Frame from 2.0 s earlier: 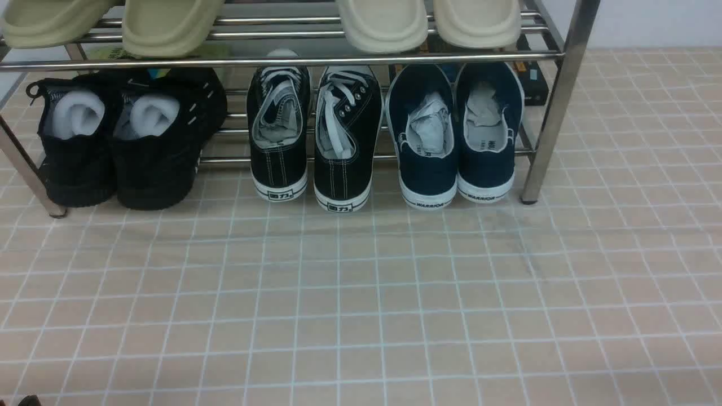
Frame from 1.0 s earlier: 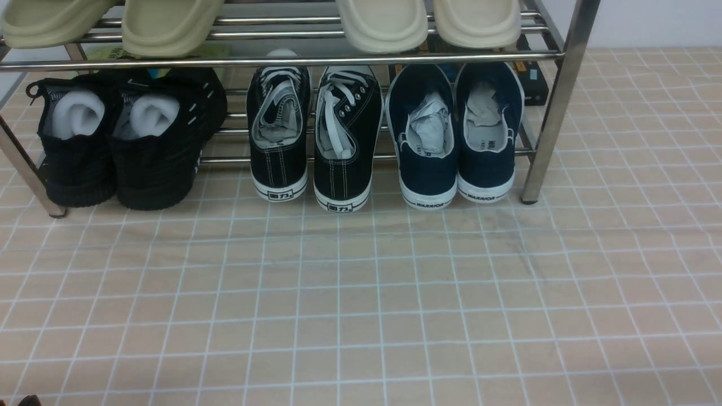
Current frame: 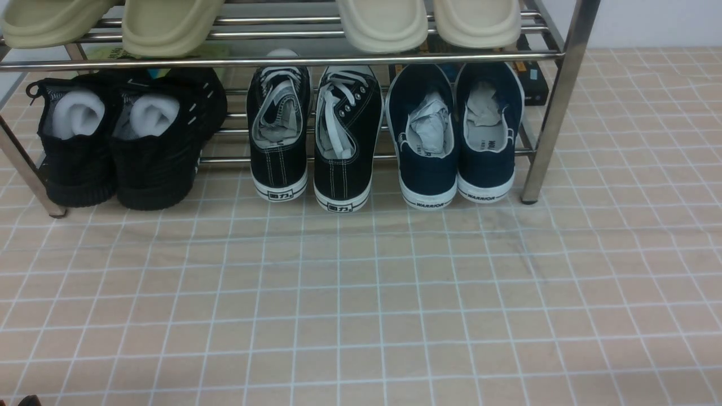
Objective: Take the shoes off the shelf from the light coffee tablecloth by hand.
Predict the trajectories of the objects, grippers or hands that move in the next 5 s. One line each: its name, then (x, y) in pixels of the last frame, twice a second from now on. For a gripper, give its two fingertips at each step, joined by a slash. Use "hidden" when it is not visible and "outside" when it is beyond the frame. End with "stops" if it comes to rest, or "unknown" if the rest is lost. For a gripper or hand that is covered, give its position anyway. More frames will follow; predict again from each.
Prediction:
robot's right gripper: outside outside outside outside outside outside outside (679, 274)/(681, 274) (477, 214)/(479, 214) (421, 140)/(435, 135) (393, 146)/(420, 135)

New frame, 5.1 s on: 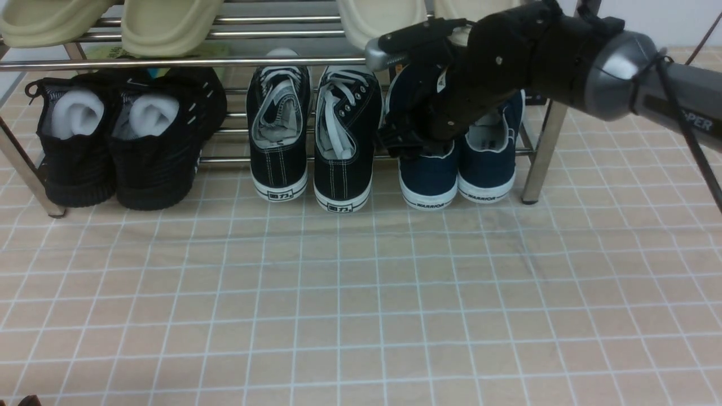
navy slip-on shoe: (423, 135) (424, 136) (429, 136) (467, 134) (509, 106) (523, 280) (446, 316) (419, 285) (398, 282) (389, 299) (387, 307)
robot's right gripper: (393, 149)/(420, 138) (405, 146)/(409, 144) (420, 122)/(425, 120) (457, 114)/(462, 112) (503, 89)/(508, 86) (510, 256)/(515, 254) (429, 301)/(435, 297) (409, 269)/(415, 267) (374, 277)/(380, 274) (351, 301)/(374, 295) (351, 242)/(369, 227)

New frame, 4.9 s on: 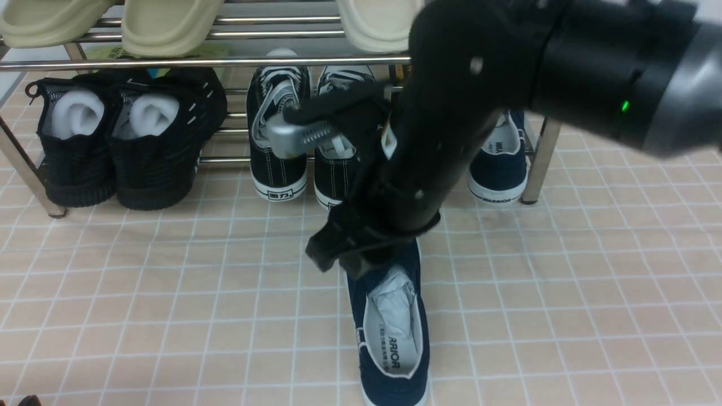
navy slip-on shoe: (492, 132) (492, 132) (492, 132) (492, 132) (492, 133) (498, 143) (509, 198) (515, 265) (486, 268) (479, 281) (469, 295)
robot's right gripper: (350, 269)/(375, 252) (408, 103)/(408, 103) (555, 108)/(555, 108) (514, 146)/(516, 146) (464, 136)/(495, 129) (472, 161)/(478, 159) (533, 176)/(536, 175) (495, 282)/(498, 281) (472, 286)/(475, 285) (467, 300)/(470, 299) (436, 333)/(457, 325)

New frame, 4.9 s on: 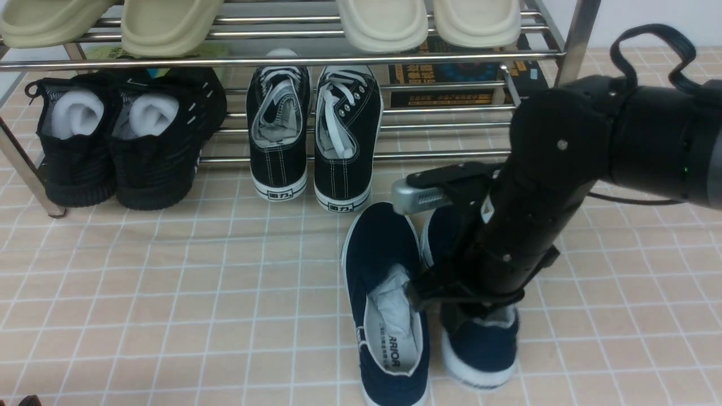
navy slip-on shoe: (470, 293) (464, 304) stops
robot's right gripper: (447, 325)/(461, 320) (459, 338)/(482, 322) (558, 226)/(558, 226) outside outside outside outside outside outside outside outside

